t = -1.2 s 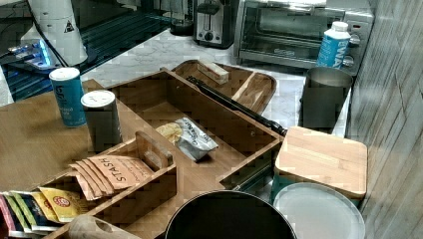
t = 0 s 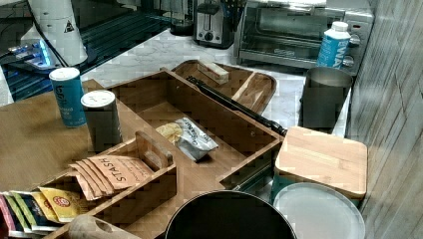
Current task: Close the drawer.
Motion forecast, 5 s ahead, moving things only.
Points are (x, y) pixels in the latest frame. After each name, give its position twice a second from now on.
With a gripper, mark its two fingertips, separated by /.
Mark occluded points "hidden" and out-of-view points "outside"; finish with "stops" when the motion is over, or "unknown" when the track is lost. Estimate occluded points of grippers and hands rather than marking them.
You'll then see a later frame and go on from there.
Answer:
wooden drawer with black handle: (190, 129) (190, 129) (190, 129) (190, 129) (190, 129) (189, 130) (183, 133) (177, 137) (166, 144) (146, 154) (126, 165)
silver and yellow snack bag: (188, 138) (188, 138) (188, 138) (188, 138) (188, 138) (187, 139) (180, 142) (173, 146) (169, 148) hidden hidden
black robot gripper: (233, 30)/(236, 30) (229, 51)/(233, 51) (226, 72)/(230, 72) (244, 77)/(249, 79) (248, 90)/(253, 91) (243, 105)/(248, 106) (234, 109)/(239, 111) (225, 114)/(230, 116) (212, 120)/(217, 123) (193, 129)/(198, 132) (173, 139)/(178, 141)

